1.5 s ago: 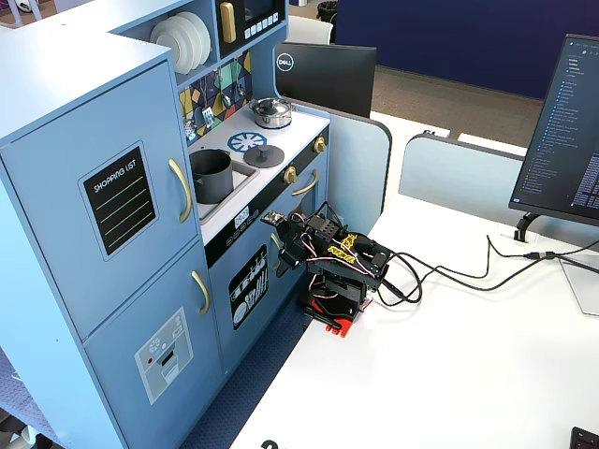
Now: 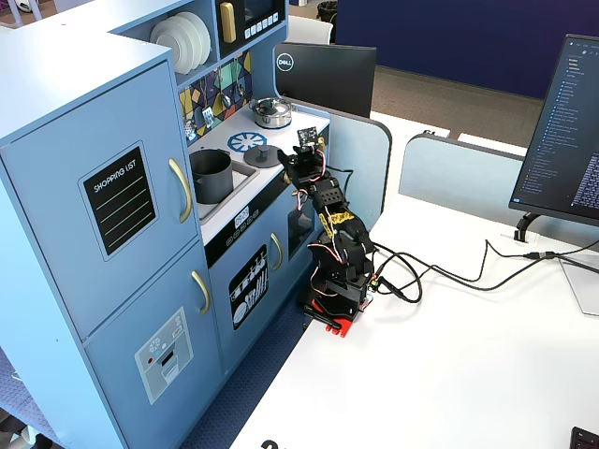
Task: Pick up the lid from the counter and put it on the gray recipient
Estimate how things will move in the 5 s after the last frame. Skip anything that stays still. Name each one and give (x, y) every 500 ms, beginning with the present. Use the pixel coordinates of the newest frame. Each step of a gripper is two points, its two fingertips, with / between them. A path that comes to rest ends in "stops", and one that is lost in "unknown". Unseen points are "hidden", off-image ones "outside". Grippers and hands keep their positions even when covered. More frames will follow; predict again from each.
gray round lid: (264, 155) (264, 155) (264, 155) (264, 155) (262, 155) (259, 150) (248, 134) (227, 149) (210, 161) stops
black robot gripper: (278, 151)/(294, 147) (268, 156)/(286, 152) (257, 162)/(279, 158) (251, 158)/(271, 151) (249, 154)/(263, 147) (252, 147)/(258, 143) (242, 130)/(248, 127) (218, 145)/(223, 140) (199, 157)/(203, 150) (198, 159)/(203, 151) (192, 168)/(205, 149)

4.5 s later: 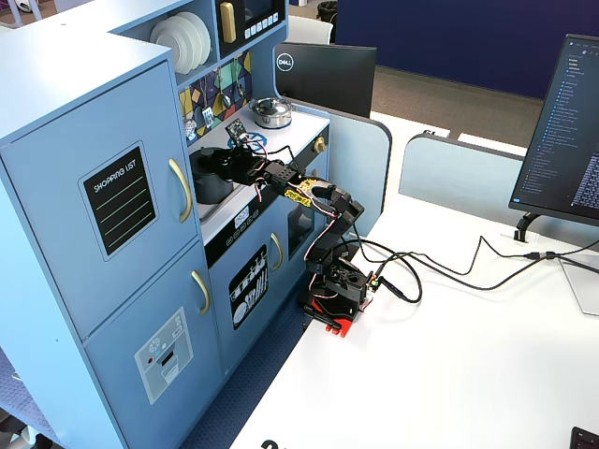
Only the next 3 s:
black robot gripper: (198, 159)/(203, 151) (192, 168)/(205, 149) (205, 157)/(218, 138) (236, 197)/(248, 181) (262, 233)/(273, 221) (269, 253)/(276, 245) (276, 272)/(279, 268)

